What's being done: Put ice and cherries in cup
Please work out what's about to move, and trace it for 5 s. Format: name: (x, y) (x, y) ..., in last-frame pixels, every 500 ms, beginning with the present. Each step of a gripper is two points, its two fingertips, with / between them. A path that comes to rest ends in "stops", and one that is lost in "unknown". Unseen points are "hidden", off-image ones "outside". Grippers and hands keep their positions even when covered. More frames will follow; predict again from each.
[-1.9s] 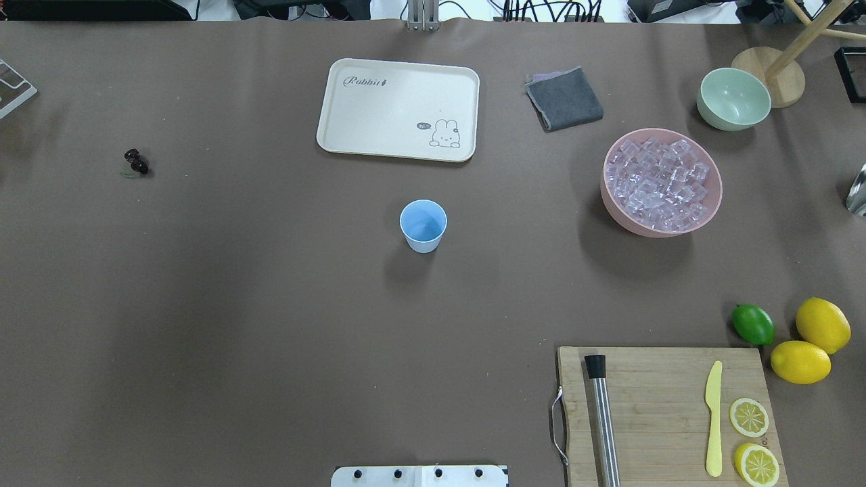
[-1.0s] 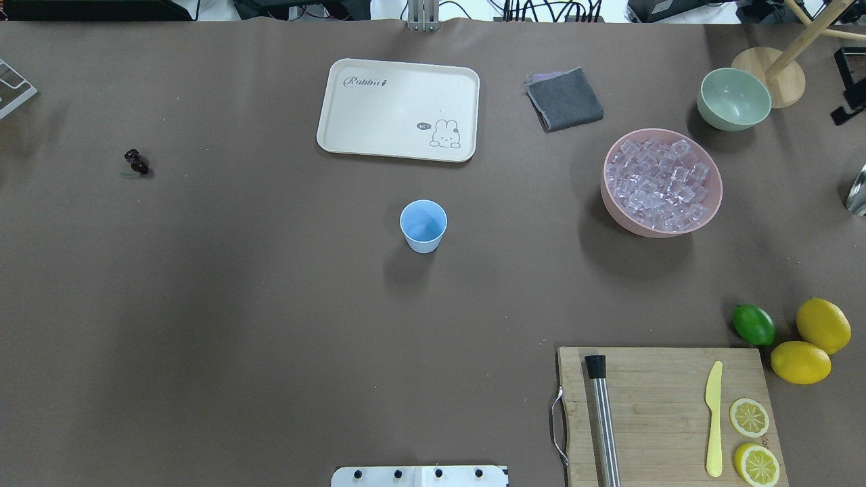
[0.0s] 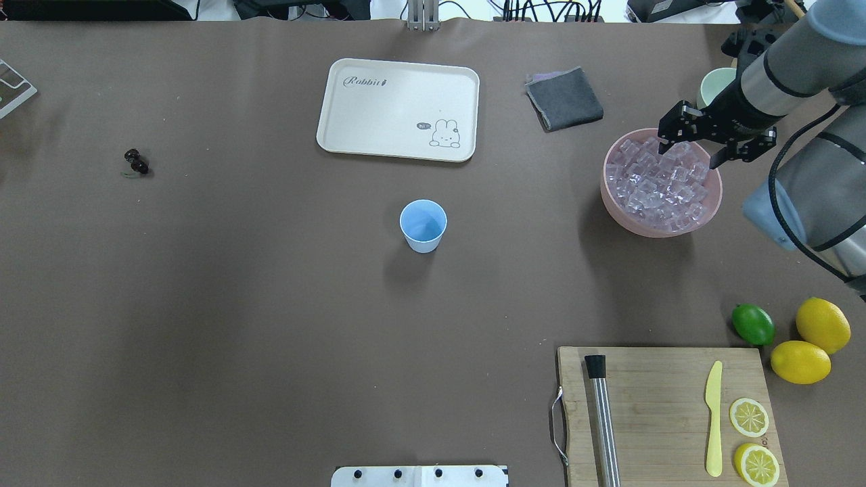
clear ice cube: (643, 198) (643, 198) (643, 198) (643, 198) (643, 196) (643, 186) (644, 176) (568, 163) (462, 199) (422, 216) (424, 231)
robot's right gripper: (662, 149)/(709, 162) (634, 167)/(673, 180) (630, 184)/(657, 193) (628, 190)/(651, 198) (630, 195)/(648, 202) (630, 197)/(642, 201) (634, 175)/(646, 179) (571, 148)/(584, 153) (455, 191)/(468, 196) (416, 204)/(428, 209) (410, 198)/(444, 210)

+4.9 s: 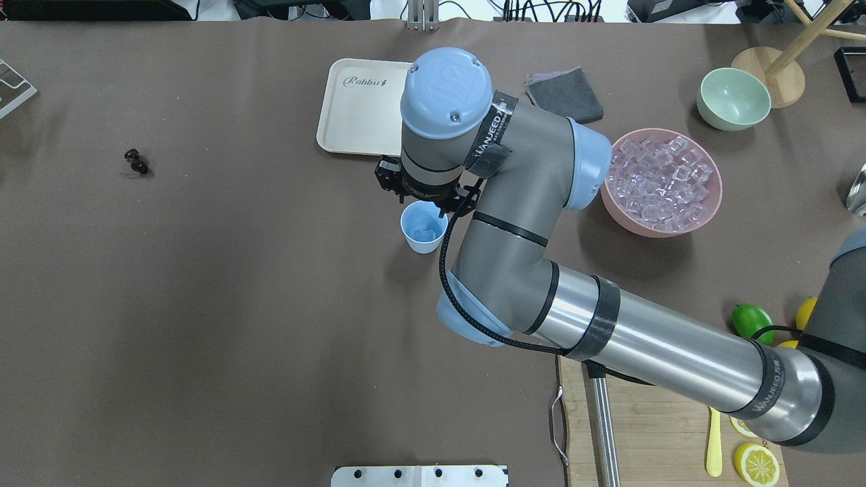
clear ice cube: (651, 203) (651, 203) (651, 203) (651, 203) (651, 203) (651, 203) (642, 184) (573, 171) (470, 186) (434, 211) (421, 234)
robot's right gripper: (408, 199)/(439, 210) (481, 180)/(535, 194) (611, 173)/(666, 177) (629, 189)/(681, 190) (634, 197)/(673, 197) (641, 202)/(661, 201) (636, 184)/(652, 184) (565, 170)/(582, 171) (459, 191)/(475, 194) (417, 195)/(433, 199) (433, 197)/(472, 207)

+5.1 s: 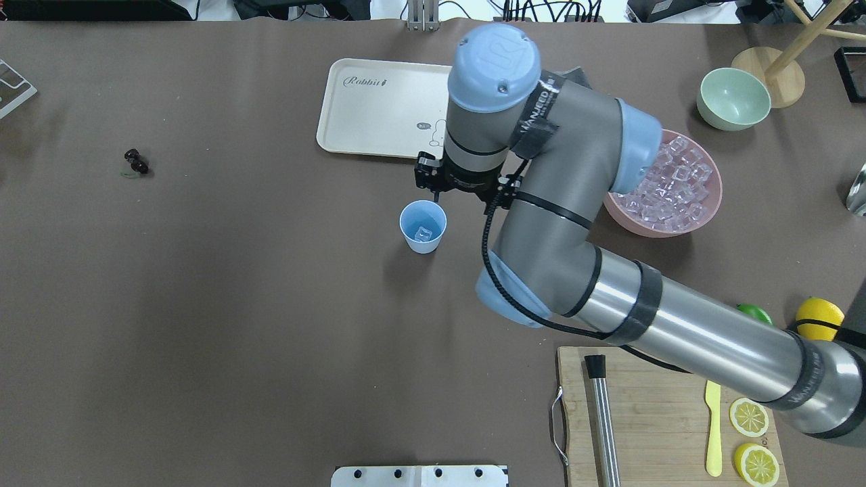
robot's right gripper: (444, 197)/(486, 207) (582, 173)/(638, 177) (656, 180)/(713, 177) (662, 185)/(712, 181) (659, 192)/(700, 188) (660, 195)/(694, 191) (671, 194)/(689, 191) (676, 192)/(693, 189) (671, 193)/(688, 189) stops

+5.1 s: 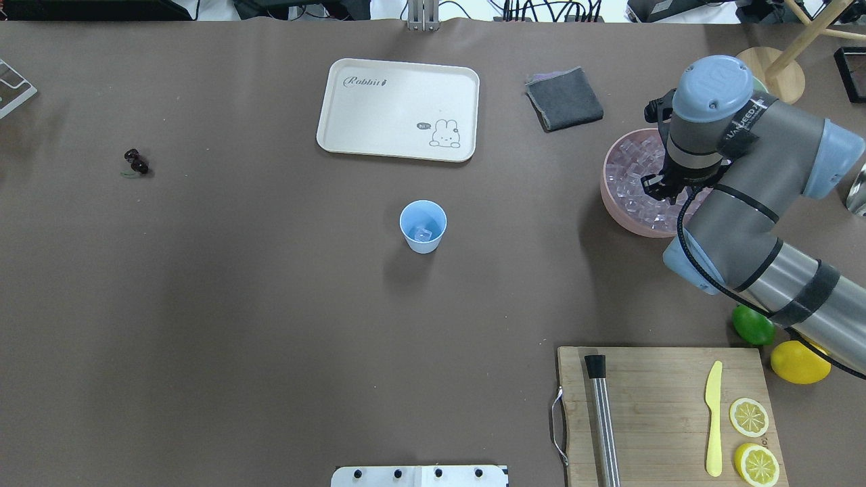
clear ice cube: (681, 199) (684, 198) (665, 166) (547, 164) (439, 176) (417, 194) (421, 220) (421, 227) stops
robot's left gripper: outside outside outside outside outside outside outside outside outside/(28, 99) outside/(51, 147) (42, 172)/(94, 174)
robot's right gripper: (671, 199)/(689, 194) (676, 197)/(689, 194) (661, 169)/(675, 167) (535, 163)/(549, 164) (418, 174)/(432, 177) (409, 190)/(423, 193) (413, 195)/(463, 205) (533, 145)/(592, 151) (735, 102)/(793, 104) outside outside

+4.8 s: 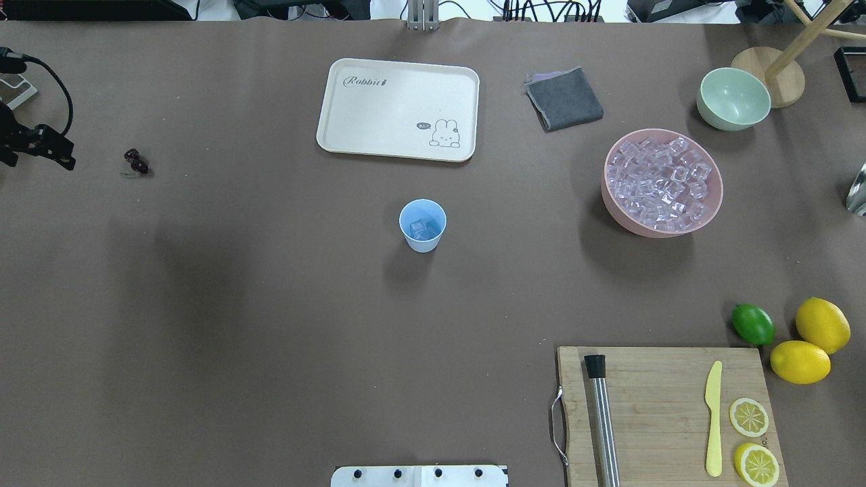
pair of dark cherries: (137, 162) (137, 162) (137, 162) (137, 162) (137, 162) (150, 140) (189, 112) (281, 107) (359, 126) (409, 192) (413, 207)
robot's left gripper: (16, 161)/(70, 165) (67, 182)/(117, 184) (106, 168)/(153, 170) (109, 150)/(151, 153) (118, 152)/(147, 155) (124, 140)/(139, 141) (168, 100)/(183, 98) (264, 97)/(279, 90) (354, 123)/(368, 113) (392, 190)/(406, 180) (392, 214)/(418, 195)

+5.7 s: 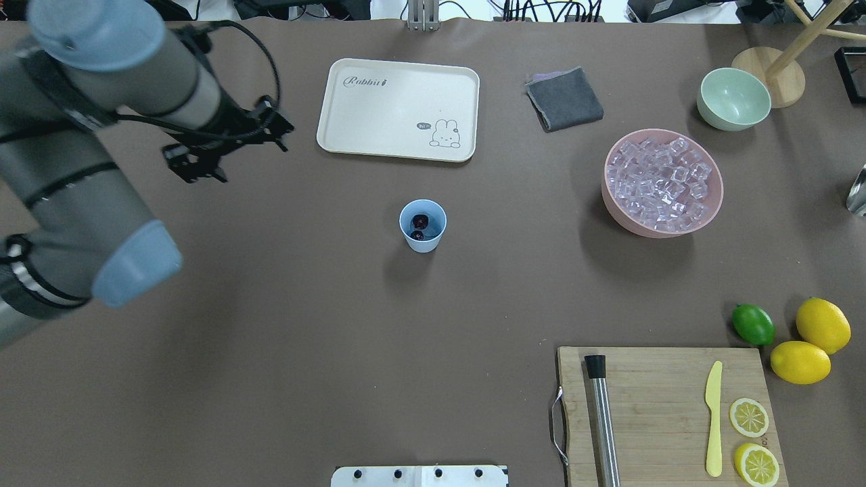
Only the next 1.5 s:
robot's left gripper: (219, 171)/(274, 144) outside/(24, 98) outside outside

